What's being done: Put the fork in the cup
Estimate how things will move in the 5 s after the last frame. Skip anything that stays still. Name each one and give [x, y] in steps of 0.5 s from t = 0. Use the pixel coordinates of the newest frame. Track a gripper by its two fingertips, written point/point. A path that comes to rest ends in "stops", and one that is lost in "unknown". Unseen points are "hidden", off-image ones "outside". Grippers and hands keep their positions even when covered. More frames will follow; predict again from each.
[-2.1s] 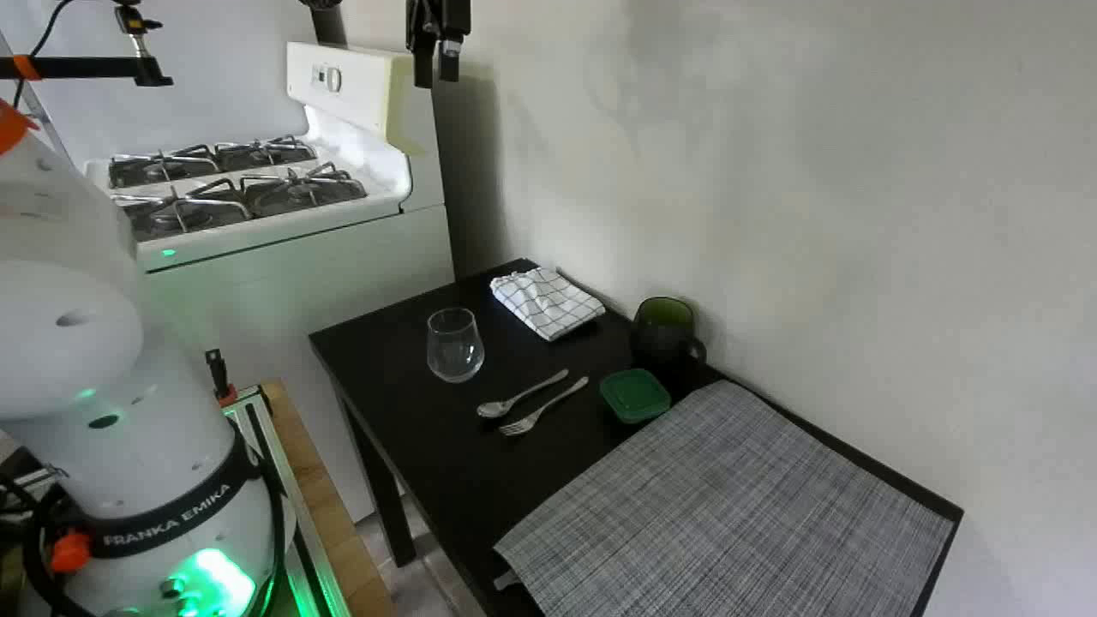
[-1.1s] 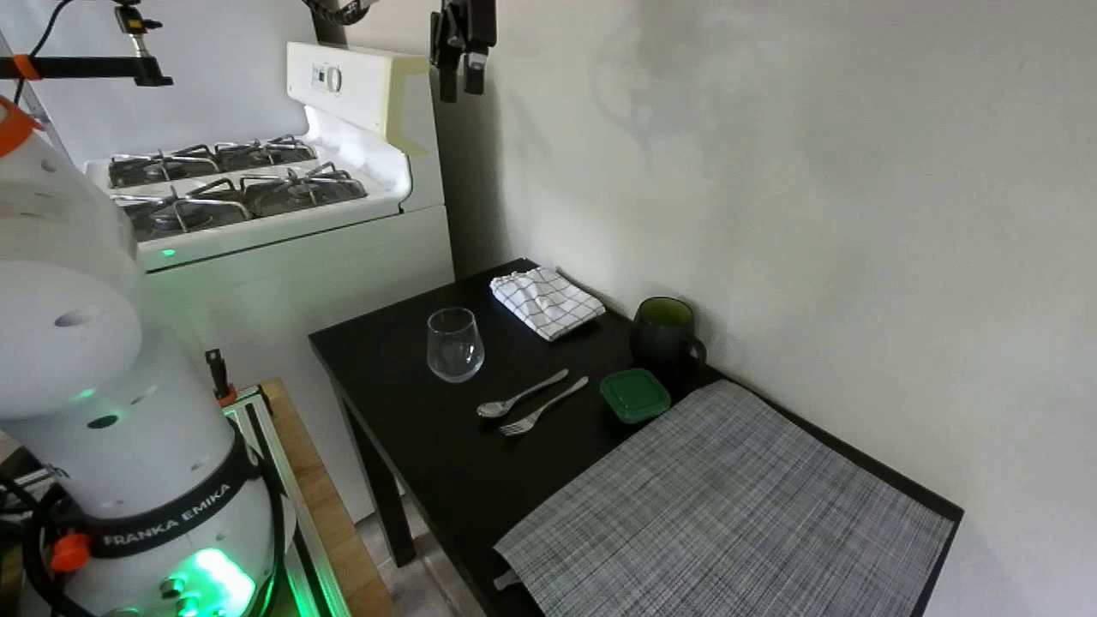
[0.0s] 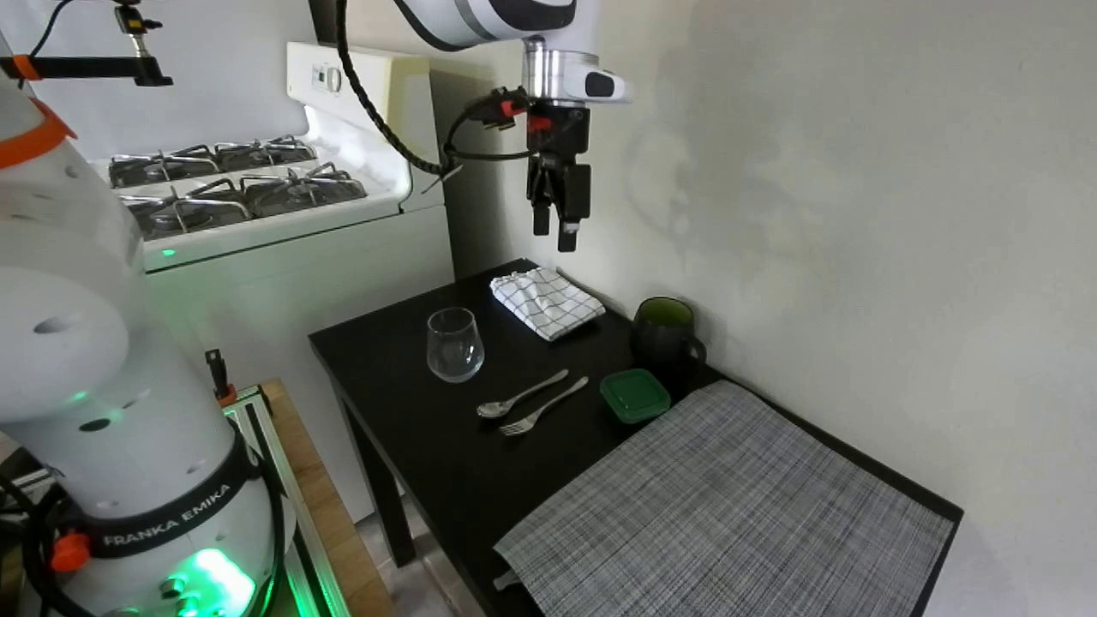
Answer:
gripper: [568, 250]/[543, 236] [576, 301]/[551, 279] [579, 339]/[552, 313] [578, 346]/[550, 319] [581, 375]/[547, 346] [573, 396]/[540, 365] [565, 407]/[539, 381] [570, 409]/[539, 379] [558, 409]/[546, 397] [563, 407]/[549, 395] [561, 400]/[557, 396]

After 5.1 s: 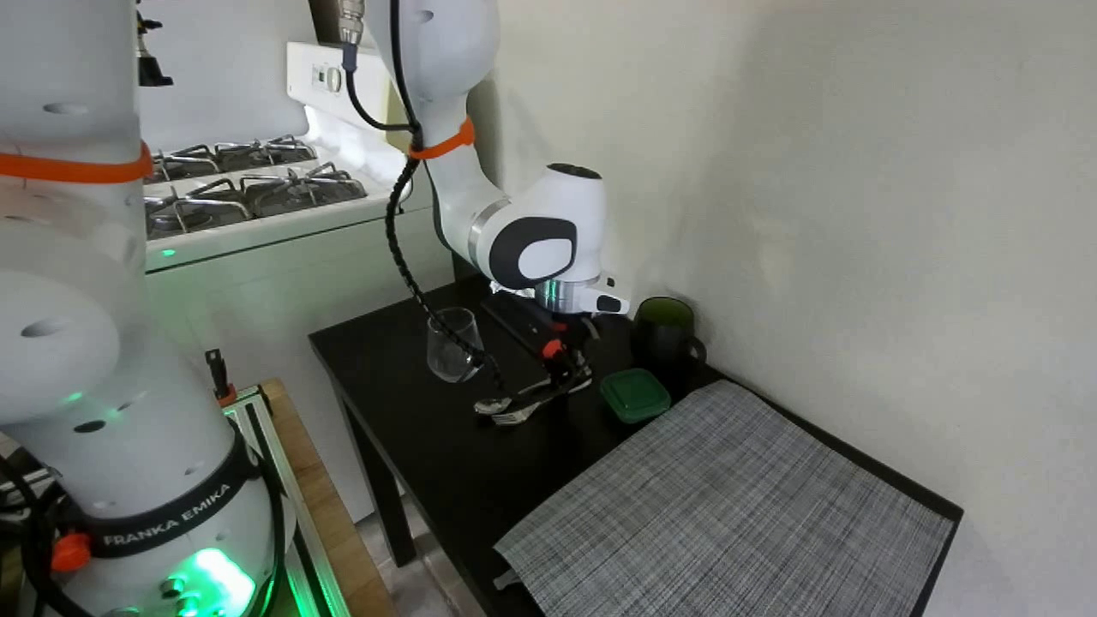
metal fork: [540, 403] [545, 402] [557, 384] [536, 358] [529, 348] [522, 339] [511, 328] [472, 309] [437, 299] [428, 300] [442, 297]
gripper: [560, 399]/[557, 396] [564, 397]/[561, 394] [581, 381]/[578, 379] [557, 356]/[555, 353] [535, 334]/[533, 332] [535, 334]/[533, 332] [541, 325]/[538, 323] [505, 295]/[503, 293] [457, 297]/[454, 296] [441, 299]/[437, 299] [476, 281]/[472, 282]

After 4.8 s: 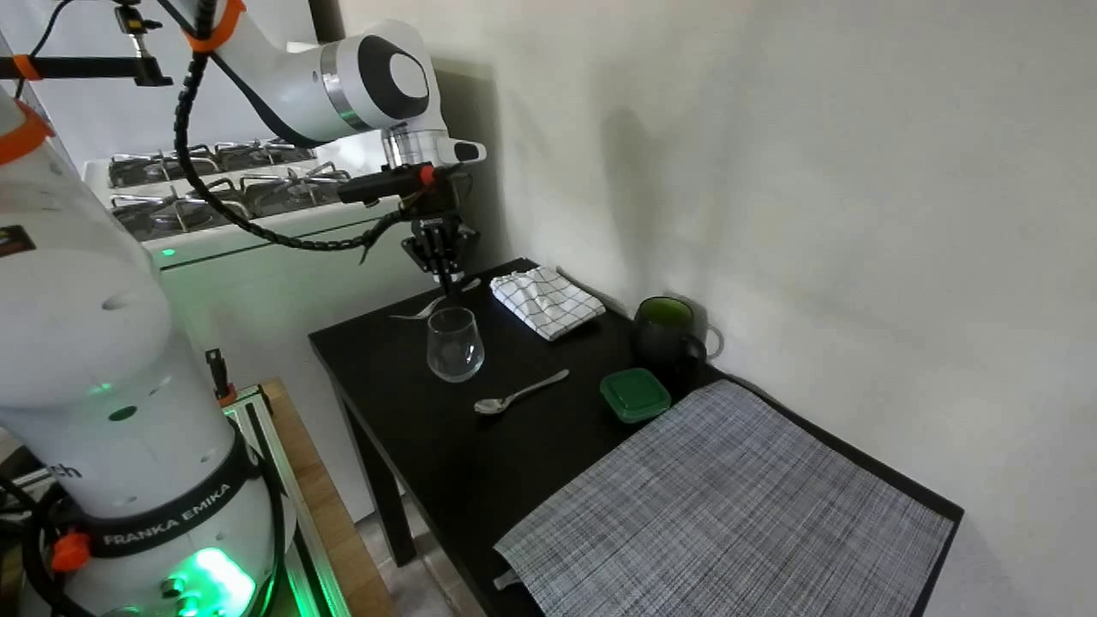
metal fork: [435, 300] [453, 292] [470, 283] [482, 278] [481, 281] [480, 292] [477, 303] [469, 310] [464, 319] [459, 324] [453, 331]
gripper: [458, 296]/[454, 297] [492, 268]/[488, 268] [500, 267]/[498, 267] [500, 266]/[498, 265] [498, 268]/[496, 267] [499, 277]/[498, 276] [494, 289]/[494, 288] [484, 297]/[483, 296] [481, 306]/[480, 305] [478, 310]/[477, 308] [471, 307]/[469, 300]

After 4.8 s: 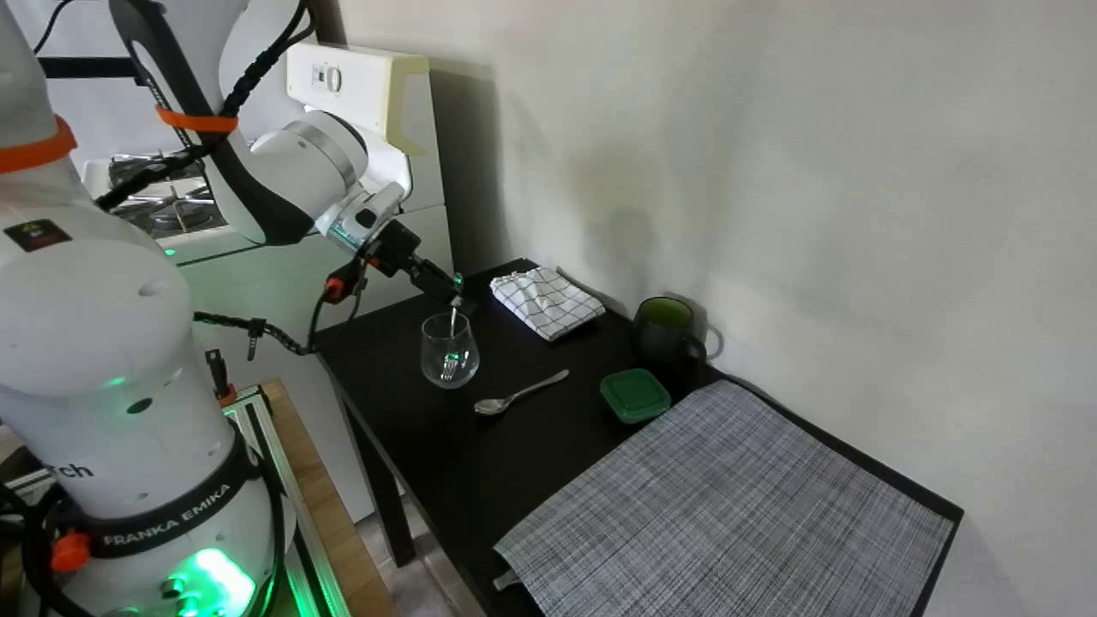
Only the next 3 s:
gripper: [473, 310]/[472, 304] [470, 294]/[468, 285] [485, 254]/[477, 249] [498, 238]/[479, 233] [496, 260]/[474, 251] [476, 263]/[455, 254] [478, 257]/[456, 248]

